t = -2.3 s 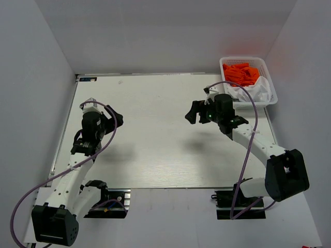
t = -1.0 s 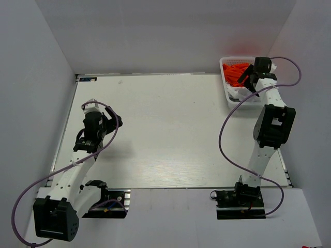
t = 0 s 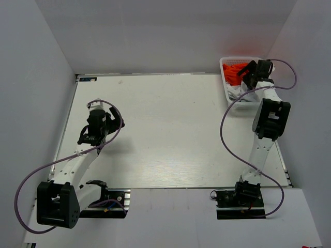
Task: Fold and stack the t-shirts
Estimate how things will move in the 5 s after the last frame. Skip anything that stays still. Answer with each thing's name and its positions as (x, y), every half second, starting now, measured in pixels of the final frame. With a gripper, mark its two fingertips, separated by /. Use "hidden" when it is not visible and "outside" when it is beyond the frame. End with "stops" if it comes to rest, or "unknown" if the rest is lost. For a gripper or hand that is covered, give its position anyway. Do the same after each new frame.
white t-shirt: (250, 91) (250, 90) (253, 80) (257, 68) (258, 72) (251, 88) (250, 90) (249, 90) (253, 83) (260, 63) (237, 47)
orange t-shirt: (241, 74) (239, 74) (245, 59) (252, 45) (250, 51) (241, 69) (237, 75) (235, 77) (235, 77) (237, 79) (239, 81)
robot's left gripper: (107, 126)/(122, 119) (109, 125)/(123, 119) (110, 121)/(124, 115) (110, 118)/(124, 113) (110, 119)/(124, 114) (111, 122)/(125, 116) (113, 124)/(126, 118) (113, 124)/(127, 119) (114, 125)/(128, 119) (114, 122)/(128, 116) (114, 122)/(127, 116)
robot's right gripper: (238, 74)/(247, 84) (238, 82)/(238, 82) (255, 51)/(255, 51) (277, 12)/(278, 13) (278, 12)/(278, 13) (250, 48)/(263, 54) (247, 68)/(261, 75) (248, 87)/(261, 91) (252, 86)/(252, 86) (281, 37)/(281, 37) (256, 1)/(256, 1)

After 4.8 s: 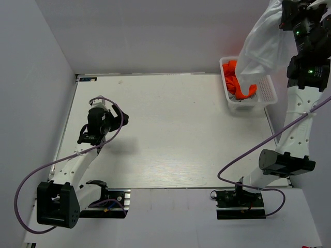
white t-shirt: (264, 48) (200, 58) (163, 102) (160, 125) (160, 125) (163, 124) (169, 114) (171, 92) (169, 106) (167, 125) (167, 126)
robot's left gripper: (114, 122)/(128, 116) (112, 122)/(126, 115) (111, 131)/(123, 123) (116, 145)/(128, 137) (127, 142)/(127, 142) (129, 135)/(129, 135) (118, 96)/(118, 96) (80, 75)/(80, 75) (96, 80)/(96, 80) (108, 119)/(120, 111) (107, 117)/(120, 108)
robot's right gripper: outside (203, 28)/(203, 28) (180, 92)/(190, 91) (192, 109)/(206, 109) (186, 142)/(199, 138) (195, 137)/(195, 137) (218, 94)/(218, 94) (265, 60)/(265, 60) (242, 66)/(242, 66) (203, 100)/(216, 100) (190, 104)/(205, 104)

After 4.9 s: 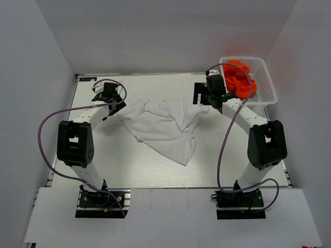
white t-shirt: (167, 126) (167, 126) (167, 126) (167, 126) (166, 126) (163, 125) (161, 102) (163, 93) (148, 127) (151, 155) (152, 163)
robot's left gripper: (106, 116)/(119, 107) (112, 118)/(122, 111) (120, 118)/(120, 118) (119, 118)/(119, 118) (117, 111)/(117, 111) (112, 96)/(112, 96) (91, 63)/(91, 63) (45, 53)/(45, 53) (44, 54)/(44, 54) (113, 113)/(113, 113) (109, 118)/(121, 109)
robot's right gripper: (194, 100)/(209, 100) (176, 120)/(190, 118) (174, 126)/(189, 123) (177, 127)/(185, 126) (185, 121)/(185, 121) (202, 95)/(202, 95) (223, 64)/(223, 64) (252, 48)/(252, 48) (240, 59)/(240, 59) (199, 112)/(199, 112) (189, 117)/(203, 118)

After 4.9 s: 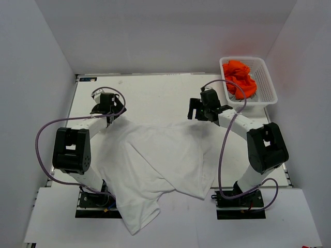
white t-shirt: (152, 163) (152, 163) (152, 163) (152, 163) (152, 163) (152, 163) (152, 163) (152, 163) (152, 163) (152, 162) (154, 152)
robot's left gripper: (109, 118)/(122, 109) (110, 123)/(121, 115) (115, 119)/(115, 119) (116, 118)/(116, 118) (116, 118)/(116, 118) (116, 118)/(116, 118) (116, 118)/(116, 118) (116, 118)/(116, 118) (116, 118)/(116, 118) (116, 118)/(116, 118) (106, 103)/(106, 103)
robot's right gripper: (189, 116)/(203, 117) (190, 123)/(203, 125) (190, 127)/(202, 129) (188, 127)/(198, 130) (192, 126)/(196, 128) (192, 125)/(199, 128) (198, 132)/(205, 135) (192, 129)/(199, 131) (193, 131)/(196, 132) (195, 131)/(195, 131) (201, 109)/(201, 109)

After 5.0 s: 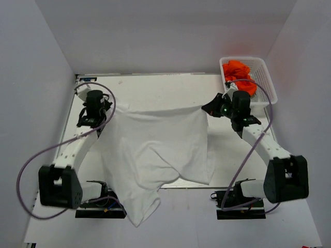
white t-shirt: (154, 151) (153, 121) (149, 109) (153, 124) (157, 135) (158, 134) (158, 133) (157, 124) (157, 116) (158, 111) (158, 111)
robot's left gripper: (104, 100)/(104, 100) (85, 80)/(85, 80) (52, 73)/(52, 73) (58, 56)/(58, 56) (111, 86)/(111, 86) (111, 94)/(124, 88) (110, 113)/(124, 106) (114, 111)/(127, 104) (121, 95)/(133, 89) (114, 124)/(127, 115) (116, 165)/(128, 153)
robot's right gripper: (202, 107)/(202, 107) (223, 86)/(223, 86) (250, 77)/(250, 77) (248, 65)/(248, 65) (210, 88)/(210, 88) (198, 95)/(211, 96) (191, 111)/(203, 112) (190, 108)/(203, 112) (191, 103)/(204, 105) (194, 103)/(208, 105) (194, 105)/(208, 108)

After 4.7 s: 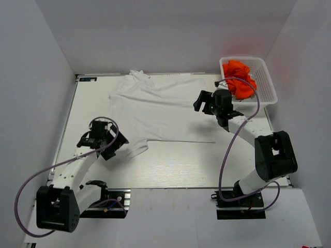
white t-shirt: (158, 111) (158, 111) (158, 111) (158, 111) (158, 111) (158, 110) (159, 106) (159, 101) stops
robot's left gripper: (116, 153)/(128, 142) (119, 164)/(127, 156) (124, 154)/(124, 154) (123, 147)/(123, 147) (124, 146)/(124, 146) (125, 138)/(125, 138) (124, 113)/(124, 113) (120, 100)/(120, 100) (114, 91)/(126, 83) (117, 113)/(130, 105) (119, 122)/(131, 114)
robot's right gripper: (194, 104)/(208, 106) (195, 105)/(208, 108) (199, 113)/(212, 117) (206, 131)/(221, 136) (210, 139)/(219, 142) (211, 134)/(211, 134) (206, 113)/(206, 113) (208, 104)/(208, 104) (201, 97)/(209, 101) (191, 102)/(204, 106) (190, 112)/(203, 116)

